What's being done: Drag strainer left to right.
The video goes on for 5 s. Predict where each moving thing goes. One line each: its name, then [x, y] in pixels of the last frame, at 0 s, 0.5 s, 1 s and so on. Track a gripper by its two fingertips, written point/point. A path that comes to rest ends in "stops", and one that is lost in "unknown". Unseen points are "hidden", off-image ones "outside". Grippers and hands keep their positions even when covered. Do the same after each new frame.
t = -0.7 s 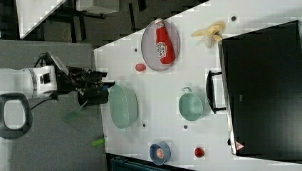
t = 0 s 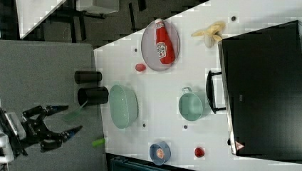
green oval strainer: [123, 106] [123, 106] [123, 106] [123, 106] [124, 106] [125, 105] [128, 105] [132, 105] [142, 103] [152, 101] [162, 99]
black robot gripper: [68, 107]/[83, 126] [84, 104]/[97, 123] [95, 101]/[106, 120] [103, 100]/[112, 117] [120, 97]/[124, 115] [129, 96]/[130, 114] [131, 96]/[133, 115] [135, 96]/[137, 115] [147, 93]/[148, 113] [158, 90]/[160, 111] [169, 86]/[171, 108]

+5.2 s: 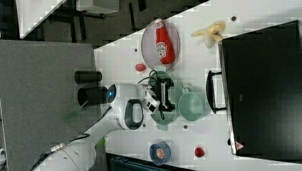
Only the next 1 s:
black robot gripper: [174, 85]/[175, 107] [156, 83]/[160, 102] [138, 82]/[145, 98]

